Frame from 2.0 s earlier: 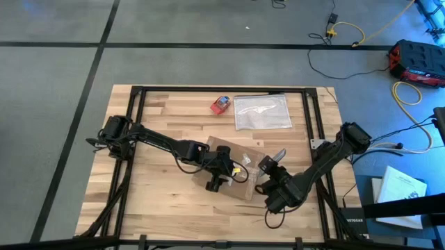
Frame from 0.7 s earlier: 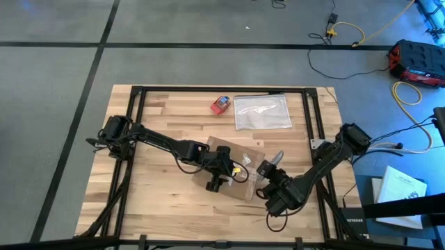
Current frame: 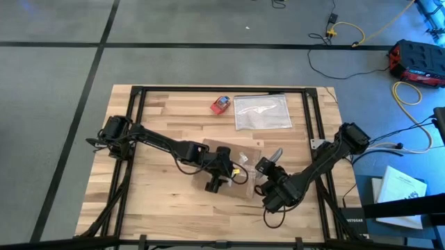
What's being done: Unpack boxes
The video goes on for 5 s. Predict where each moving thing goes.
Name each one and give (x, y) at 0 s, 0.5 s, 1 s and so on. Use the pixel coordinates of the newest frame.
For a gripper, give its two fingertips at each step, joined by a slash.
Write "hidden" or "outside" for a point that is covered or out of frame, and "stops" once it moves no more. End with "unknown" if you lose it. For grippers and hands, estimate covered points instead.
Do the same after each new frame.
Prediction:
gray utility knife: (268, 163) (266, 160) (274, 159) (274, 167) (267, 182) (266, 184) (265, 180) stops
robot's right gripper: (266, 164)/(264, 163) (265, 160)/(263, 159) (262, 151)/(261, 150) (267, 176)/(268, 173) (266, 186)/(268, 185) (257, 180)/(259, 180) stops

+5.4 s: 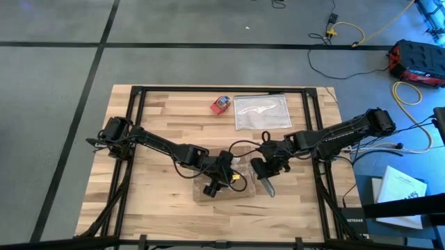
taped cardboard box: (224, 173) (224, 173) (223, 174) (224, 174) (224, 172) (224, 172) (222, 166) (222, 166) (221, 170) (225, 172) (236, 170)
gray utility knife: (264, 180) (266, 182) (269, 188) (271, 198) (270, 210) (270, 210) (266, 199) (264, 194) (260, 186) (259, 174) (265, 165)
robot's left gripper: (233, 174)/(228, 185) (233, 174)/(228, 185) (233, 175)/(228, 185) (234, 173)/(229, 184) (237, 149)/(233, 159) (219, 119)/(218, 130) (206, 120)/(206, 130) (203, 137)/(202, 146) (197, 148)/(194, 158) (199, 164)/(195, 174) (209, 171)/(205, 181)
robot's right gripper: (259, 181)/(261, 181) (260, 183)/(262, 183) (263, 190)/(265, 190) (266, 199)/(268, 198) (260, 208)/(261, 207) (259, 209)/(260, 207) (258, 197)/(259, 195) (257, 191)/(259, 189) (257, 183)/(259, 181) (254, 171)/(256, 170) (264, 157)/(266, 156)

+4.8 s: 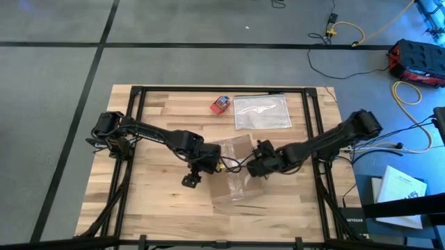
taped cardboard box: (234, 170) (239, 169) (241, 169) stops
gray utility knife: (260, 165) (271, 165) (268, 197) (259, 208) (256, 204) stops
robot's left gripper: (206, 171)/(202, 180) (214, 169)/(209, 179) (229, 163)/(225, 174) stops
robot's right gripper: (256, 161)/(259, 160) (265, 163)/(267, 162) (258, 200)/(260, 199) (252, 206)/(254, 205) (249, 204)/(252, 204) (249, 198)/(252, 198) (250, 200)/(253, 199) stops

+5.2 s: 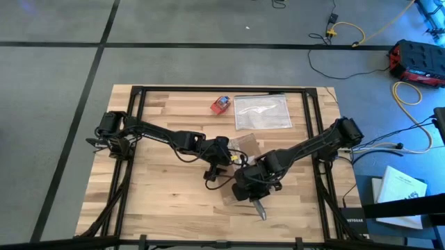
gray utility knife: (256, 202) (257, 204) (259, 207) (262, 212) (267, 209) (269, 199) (264, 205) (263, 204) stops
robot's right gripper: (251, 202)/(254, 202) (253, 205)/(255, 204) (256, 210)/(258, 209) (259, 215)/(262, 214) (258, 209)/(260, 206) (258, 196)/(257, 193) (257, 205)/(257, 202) (259, 204)/(259, 201) (257, 201)/(257, 199) (260, 201)/(260, 198) (260, 198)/(260, 196)

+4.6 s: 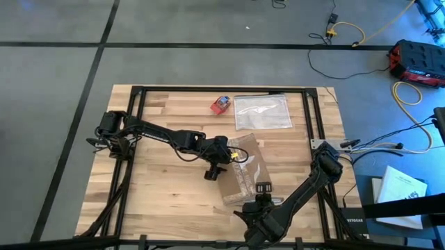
gray utility knife: (264, 202) (265, 200) (265, 200) (266, 199) (267, 199) (268, 199) (267, 197) (266, 194) (264, 193) (261, 192) (260, 192)

